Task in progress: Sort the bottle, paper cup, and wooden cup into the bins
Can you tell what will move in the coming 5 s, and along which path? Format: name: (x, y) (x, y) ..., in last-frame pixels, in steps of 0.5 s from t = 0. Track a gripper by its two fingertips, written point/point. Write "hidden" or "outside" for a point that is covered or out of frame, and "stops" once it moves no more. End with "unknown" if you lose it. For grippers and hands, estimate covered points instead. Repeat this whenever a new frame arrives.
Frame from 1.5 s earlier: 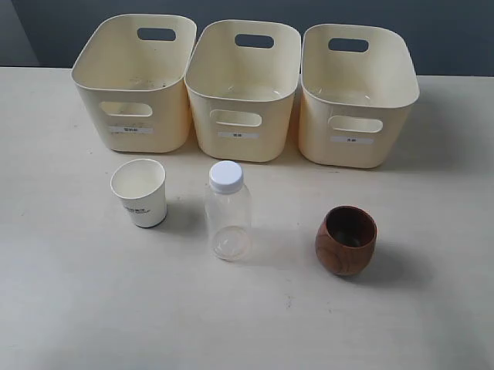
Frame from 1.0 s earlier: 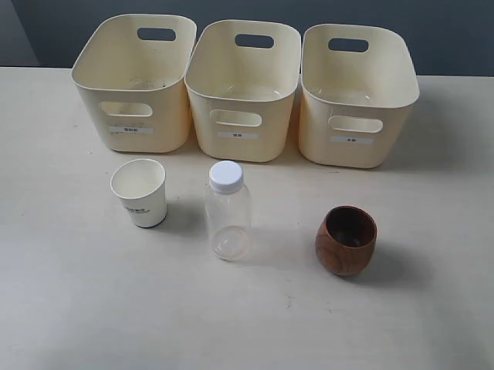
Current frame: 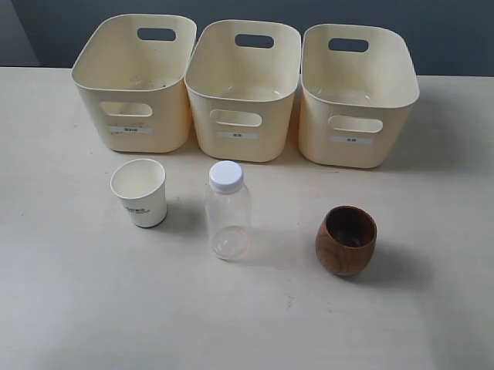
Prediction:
black robot gripper: outside outside outside (380, 71)/(341, 17) (331, 107)/(299, 57) (250, 167)/(230, 123) (219, 170)/(261, 176) (211, 186)/(250, 187) (210, 193)/(245, 195) (209, 191)/(242, 193) (209, 190)/(241, 192)

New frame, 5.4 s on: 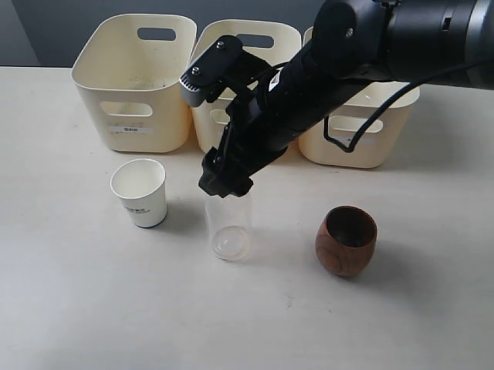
clear plastic bottle with white cap: (228, 211) (228, 211) (230, 205) (232, 194) (205, 147) (114, 20) (122, 37) (139, 65) (147, 79) (148, 82) (150, 86)
black robot gripper: (209, 190)/(241, 192) (211, 199)/(241, 199) (215, 200)/(236, 193) (218, 196)/(226, 179) (199, 168)/(193, 133) (110, 73)/(110, 20) (108, 75)/(114, 31) (122, 91)/(129, 53) (137, 98)/(144, 63) (138, 99)/(146, 66) (138, 103)/(146, 72)

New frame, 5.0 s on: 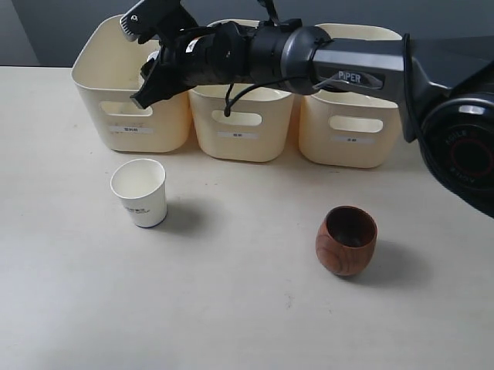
clear plastic bottle with white cap: (150, 86) (149, 99) stops
white paper cup: (140, 193) (140, 193) (140, 193) (140, 193) (140, 193) (143, 192) (148, 174) (135, 106) hidden (278, 2) (261, 27)
black robot gripper: (138, 103)/(146, 72) (137, 100)/(143, 68) (127, 77)/(116, 52) (142, 170)/(128, 156) (152, 218)/(137, 196) (154, 226)/(141, 204) (157, 217)/(147, 188) (152, 160)/(138, 123) (217, 43)/(216, 21) (255, 26)/(266, 5) (238, 50)/(251, 27)

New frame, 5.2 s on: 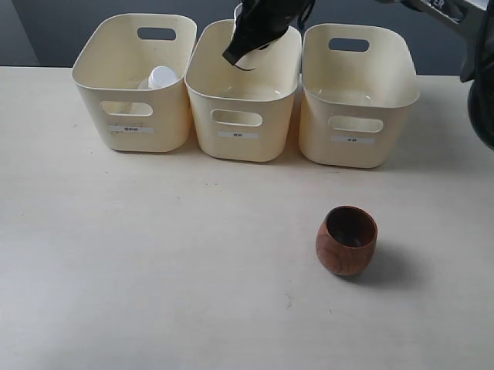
white paper cup: (255, 37) (276, 50) (265, 74) (254, 88) (246, 103) (239, 112) (235, 117) stops
black robot gripper: (231, 60)/(245, 36) (256, 64)/(270, 42) (253, 87)/(262, 64) (248, 99)/(251, 76) (248, 89)/(252, 69) (247, 48)/(267, 33) (268, 31)/(300, 17) (318, 64)/(348, 41) (346, 161)/(350, 117) (340, 233)/(339, 208) (328, 236)/(345, 233)

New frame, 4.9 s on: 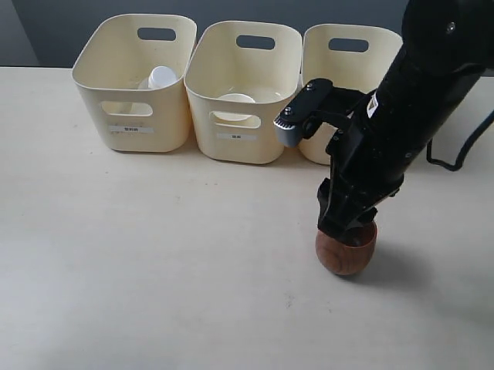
brown wooden cup: (346, 240) (346, 240) (346, 240) (352, 203) (377, 45) (375, 21) (357, 45) (347, 63) (340, 81) (333, 99) (334, 99)
black robot gripper: (328, 233)/(345, 232) (326, 249)/(343, 238) (322, 258)/(341, 241) (329, 233)/(346, 208) (364, 99)/(369, 60) (342, 56)/(362, 31) (326, 63)/(347, 45) (318, 75)/(338, 59) (313, 88)/(332, 74) (308, 101)/(326, 89) (310, 103)/(326, 89)

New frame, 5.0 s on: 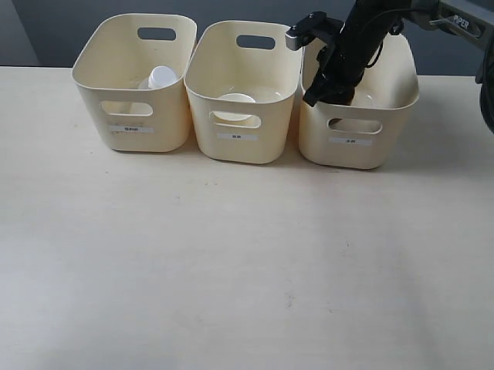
brown wooden cup: (334, 99) (326, 107) stops
black robot gripper: (310, 103)/(326, 89) (310, 103)/(328, 92) (328, 55)/(324, 39) (355, 49)/(346, 24) (404, 80)/(400, 54) outside outside outside outside outside outside

